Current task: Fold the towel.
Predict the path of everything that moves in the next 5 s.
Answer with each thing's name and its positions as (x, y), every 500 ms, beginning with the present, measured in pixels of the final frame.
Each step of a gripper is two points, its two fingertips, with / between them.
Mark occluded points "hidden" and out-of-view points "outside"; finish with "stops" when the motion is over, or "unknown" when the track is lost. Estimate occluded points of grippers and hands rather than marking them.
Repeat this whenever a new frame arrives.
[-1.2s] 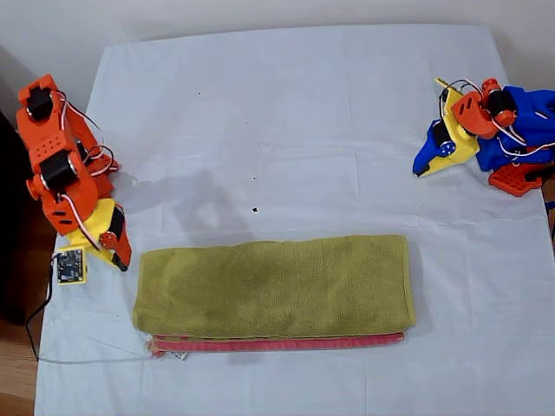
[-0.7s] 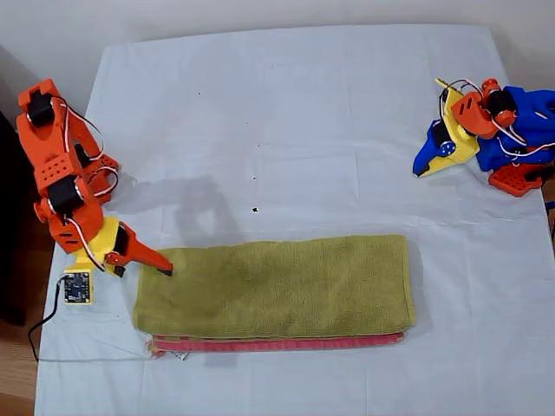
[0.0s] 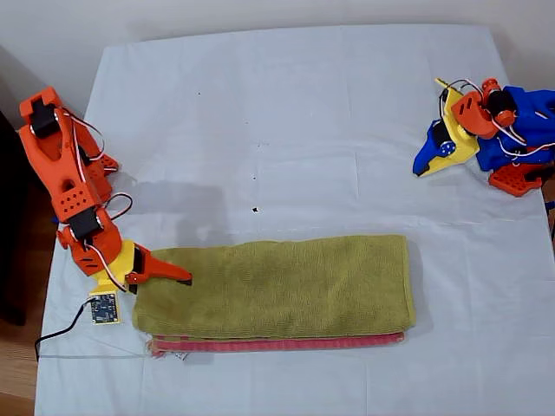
green towel with pink trim: (276, 293) (276, 293) (278, 294) (280, 290) (282, 287) (283, 282) (281, 271) (283, 258) (292, 252) (284, 249) (253, 230)
left gripper: (190, 283)/(135, 293) (197, 291)/(144, 301) (202, 300)/(159, 304) (197, 290)/(169, 293) (193, 279)/(179, 282) (195, 263)/(190, 264) (205, 232)/(201, 233) (224, 207)/(220, 208) (254, 201)/(248, 202) (239, 200)/(234, 201) (195, 173)/(191, 174)

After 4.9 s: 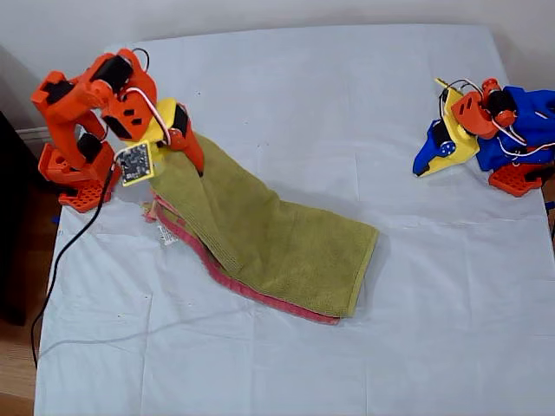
green towel with pink trim: (258, 232) (232, 222) (248, 222) (268, 234) (279, 243) (291, 252) stops
left gripper: (201, 176)/(197, 177) (171, 162)/(166, 163) (211, 168)/(206, 169) (257, 204)/(251, 205) (274, 216)/(263, 218) (292, 229)/(275, 231) (240, 182)/(234, 183) (192, 149)/(189, 151) (180, 156)/(177, 157) (175, 172)/(172, 172) (175, 170)/(172, 170)

